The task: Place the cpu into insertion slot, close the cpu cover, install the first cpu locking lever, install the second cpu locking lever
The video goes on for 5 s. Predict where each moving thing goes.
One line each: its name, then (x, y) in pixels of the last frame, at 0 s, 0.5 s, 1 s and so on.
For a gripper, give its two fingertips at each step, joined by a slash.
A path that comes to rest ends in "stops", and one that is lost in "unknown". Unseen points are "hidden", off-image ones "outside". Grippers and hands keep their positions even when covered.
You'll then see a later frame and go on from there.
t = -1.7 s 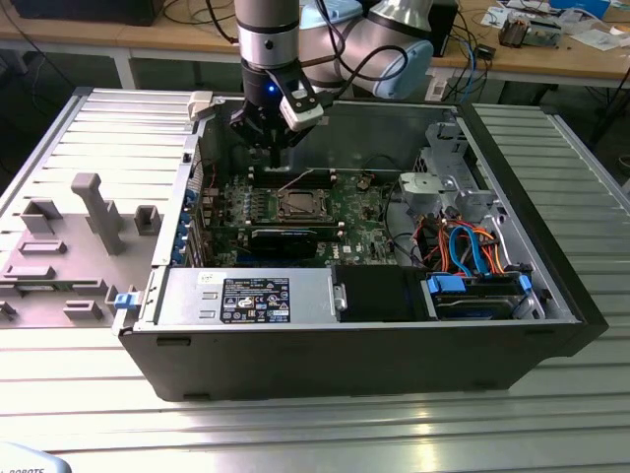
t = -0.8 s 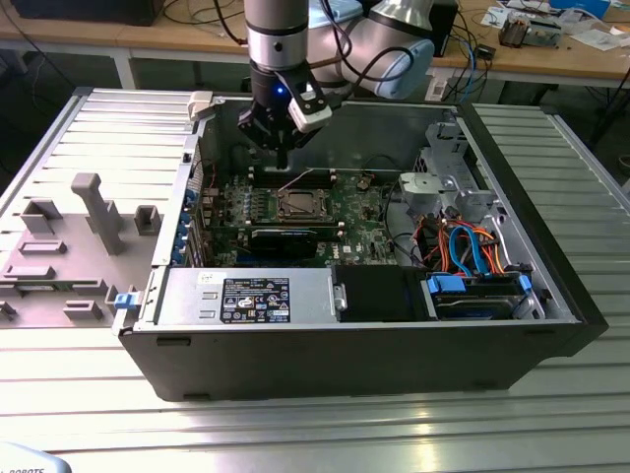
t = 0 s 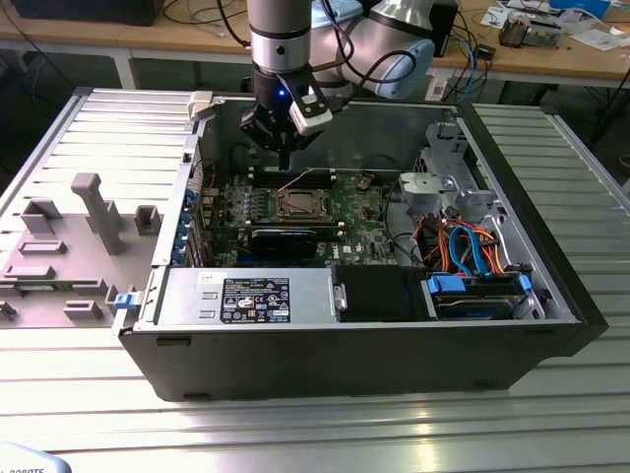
gripper: (285, 169)/(284, 169) (285, 169)/(285, 169) (286, 169)/(286, 169) (286, 169)/(286, 169) (288, 169)/(287, 169) (291, 171)/(290, 171) (293, 173)/(292, 173) (294, 175)/(294, 175) stops

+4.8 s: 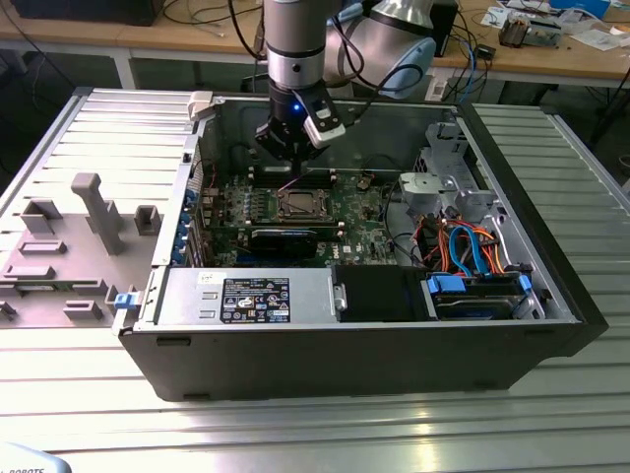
gripper: (296, 176)/(296, 176) (297, 178)/(297, 178) (299, 179)/(299, 179) (301, 180)/(301, 180) (303, 182)/(303, 182) (305, 183)/(305, 183) (308, 184)/(307, 184) stops

